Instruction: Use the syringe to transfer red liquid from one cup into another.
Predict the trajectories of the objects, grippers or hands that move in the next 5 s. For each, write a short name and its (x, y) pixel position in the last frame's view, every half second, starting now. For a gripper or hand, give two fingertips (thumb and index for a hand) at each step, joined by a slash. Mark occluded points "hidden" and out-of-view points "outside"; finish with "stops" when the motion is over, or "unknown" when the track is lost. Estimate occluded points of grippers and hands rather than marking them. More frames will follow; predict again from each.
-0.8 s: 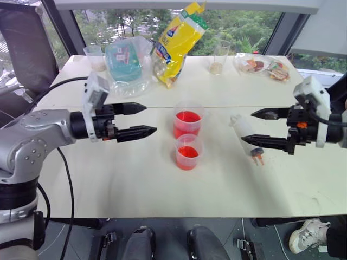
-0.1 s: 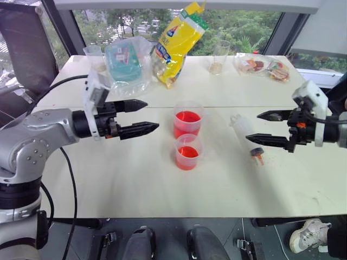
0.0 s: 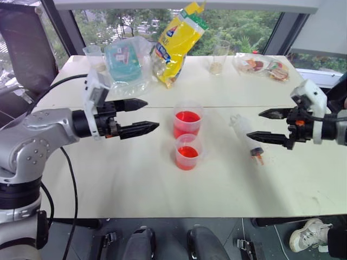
large clear plastic syringe: (247, 138) (247, 138) (247, 138) (235, 126) (215, 106) (196, 87) (186, 98) (184, 102) (184, 102) (185, 101) (186, 99)
left gripper: (148, 103)/(159, 125) (151, 104)/(163, 125) (155, 104)/(167, 126) (156, 101)/(168, 123) (156, 95)/(168, 116) (157, 88)/(169, 110) (172, 77)/(184, 97) (185, 76)/(195, 92) (190, 76)/(196, 86) (190, 76)/(193, 78) (190, 70)/(193, 73)
right gripper: (259, 114)/(246, 135) (254, 117)/(241, 134) (250, 120)/(235, 133) (238, 110)/(223, 120) (220, 93)/(204, 99) (201, 75)/(185, 79) (191, 86)/(176, 92) (190, 91)/(174, 99) (190, 92)/(174, 98) (191, 91)/(174, 96) (191, 90)/(175, 95)
human hand: outside outside outside outside outside outside outside outside outside (328, 98)/(331, 102) (336, 97)/(337, 101)

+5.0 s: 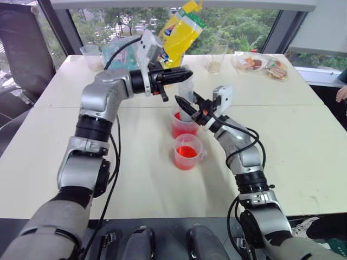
large clear plastic syringe: (186, 99) (188, 95) (193, 86) (198, 77) (191, 113) (190, 115) (189, 115) (187, 117) (194, 113) (212, 102) (231, 92)
left gripper: (190, 70)/(193, 73) (185, 62)/(196, 75) (171, 62)/(184, 77) (157, 61)/(171, 80) (171, 63)/(183, 82) (188, 70)/(193, 81) (192, 77)/(194, 81) (190, 82)/(192, 85) (184, 85)/(187, 91) (174, 88)/(180, 100) (163, 91)/(172, 110)
right gripper: (191, 90)/(175, 95) (193, 88)/(176, 94) (198, 81)/(180, 87) (204, 73)/(183, 80) (196, 105)/(178, 113) (196, 107)/(179, 116) (194, 108)/(177, 117) (192, 106)/(174, 116) (197, 101)/(180, 109) (212, 91)/(199, 97) (227, 81)/(218, 84)

